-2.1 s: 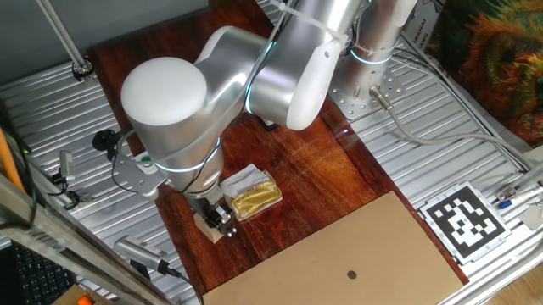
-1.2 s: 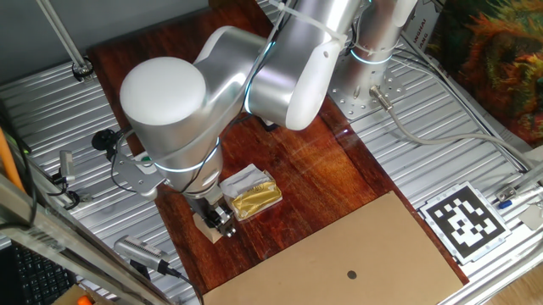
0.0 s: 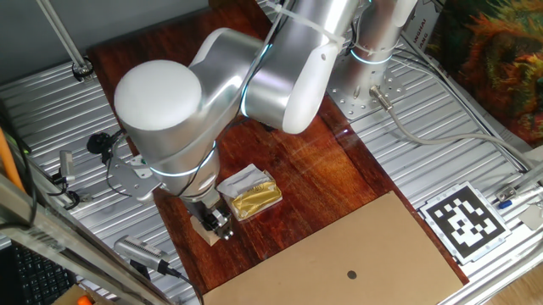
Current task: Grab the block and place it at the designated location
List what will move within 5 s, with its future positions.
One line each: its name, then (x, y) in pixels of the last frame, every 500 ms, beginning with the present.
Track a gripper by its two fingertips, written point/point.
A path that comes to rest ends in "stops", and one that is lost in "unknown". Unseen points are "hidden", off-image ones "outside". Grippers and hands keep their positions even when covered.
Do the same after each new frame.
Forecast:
wooden block: (209, 226) (233, 210) (256, 198) (274, 201) (296, 228) (322, 248) (342, 262) (351, 264) (351, 267) (351, 271) (350, 274)
gripper: (220, 229)/(203, 213) (243, 213)/(226, 198) (265, 204)/(248, 189) (284, 207)/(268, 192) (306, 232)/(290, 215) (335, 253)/(319, 235) (350, 266)/(335, 247) (361, 268)/(345, 250) (360, 274)/(346, 255) (359, 279)/(345, 260) (359, 283)/(346, 264)

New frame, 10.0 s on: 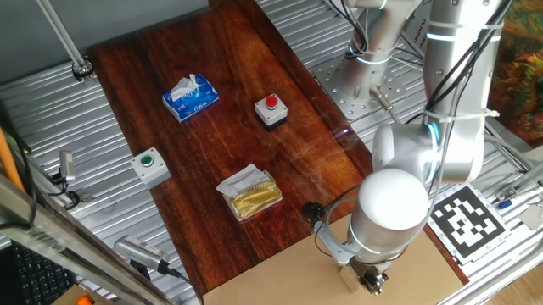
gripper: (365, 282)/(350, 264) (365, 282)/(350, 264) (366, 282)/(350, 263) (369, 282)/(350, 260) (378, 284)/(350, 251) (376, 277)/(348, 244) (377, 276)/(348, 243) (375, 276)/(347, 243) (344, 251)/(316, 221) (337, 252)/(315, 226) (335, 253)/(318, 224)

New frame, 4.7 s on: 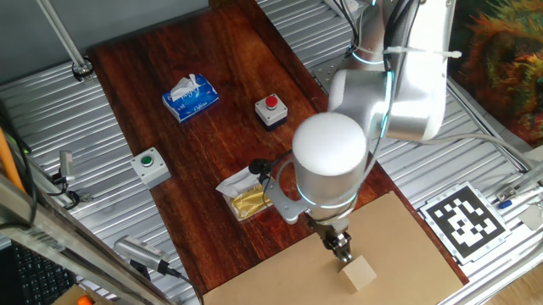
gripper: (337, 251)/(315, 225) (334, 253)/(318, 223) (334, 252)/(319, 222) (335, 252)/(318, 222) (335, 252)/(318, 223) (335, 252)/(318, 223) (335, 251)/(318, 222) (333, 254)/(320, 223) (332, 250)/(320, 220) (323, 217)/(308, 191) (315, 189)/(298, 165)

